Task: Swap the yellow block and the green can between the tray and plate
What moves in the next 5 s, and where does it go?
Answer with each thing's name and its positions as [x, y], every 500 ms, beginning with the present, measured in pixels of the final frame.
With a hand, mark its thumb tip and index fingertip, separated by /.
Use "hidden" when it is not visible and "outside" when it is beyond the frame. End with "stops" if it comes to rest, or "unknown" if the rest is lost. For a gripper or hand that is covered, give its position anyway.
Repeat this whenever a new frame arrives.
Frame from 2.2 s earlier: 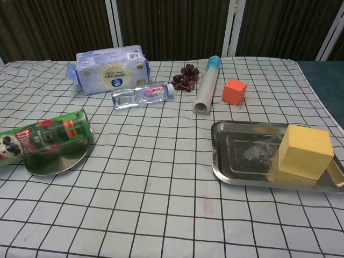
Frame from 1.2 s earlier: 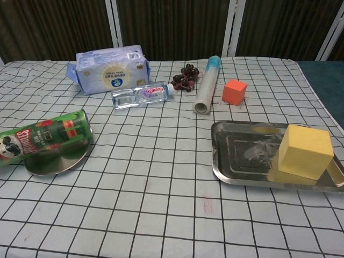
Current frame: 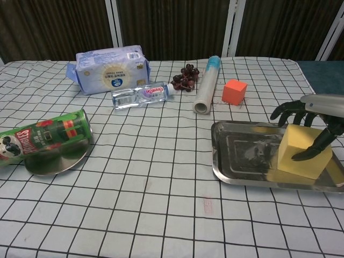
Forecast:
yellow block: [304, 151] [290, 135] [215, 110] [162, 104] [145, 115] [149, 117] stops
green Pringles can: [40, 138] [40, 138] [40, 138] [40, 138] [40, 138] [40, 138] [40, 138] [40, 138] [45, 132] [81, 137] [130, 162]
left robot hand: outside outside outside outside outside outside outside [21, 151]/[45, 109] [45, 147]/[64, 109] [83, 150]/[102, 114] [123, 180]/[152, 140]
right robot hand: [292, 158]/[271, 118] [275, 142]/[273, 120] [200, 117]/[200, 95] [154, 107]/[151, 79] [184, 105]/[169, 56] [263, 94]/[236, 18] outside outside outside outside outside

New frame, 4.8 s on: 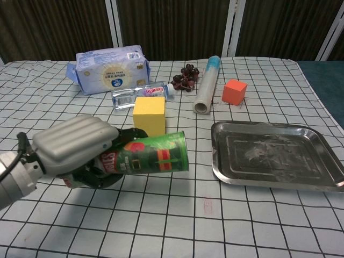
yellow block: [149, 117] [149, 117] [149, 117] [149, 117] [149, 117] [151, 117] [147, 118] [92, 110] [41, 122] [34, 129] [40, 136]
green Pringles can: [123, 160] [141, 166] [143, 169] [140, 175] stops
left robot hand: [123, 175]/[148, 137] [125, 188]/[158, 146] [111, 146]/[142, 100] [129, 136]/[156, 95] [140, 132]/[163, 97] [145, 131]/[166, 96] [144, 129]/[162, 98] [88, 123]/[109, 87] [38, 134]/[60, 98] [27, 141]/[50, 103] [15, 143]/[39, 101]

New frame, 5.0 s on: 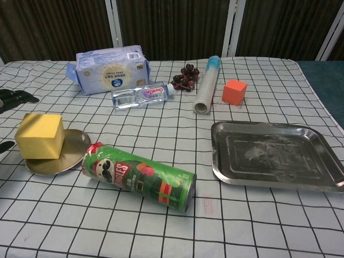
green Pringles can: [139, 176] [139, 176] [139, 176] [138, 177] [133, 171] [138, 159] [182, 133] [283, 112] [310, 130] [311, 146] [311, 147]
right robot hand: outside [343, 118]/[311, 54] [243, 144]/[214, 78] [168, 172]/[149, 113] [141, 187]/[130, 141] [144, 180]/[139, 143] [185, 154]/[182, 117] [283, 133]/[276, 96] [318, 151]/[300, 106] [343, 148]/[297, 93] outside

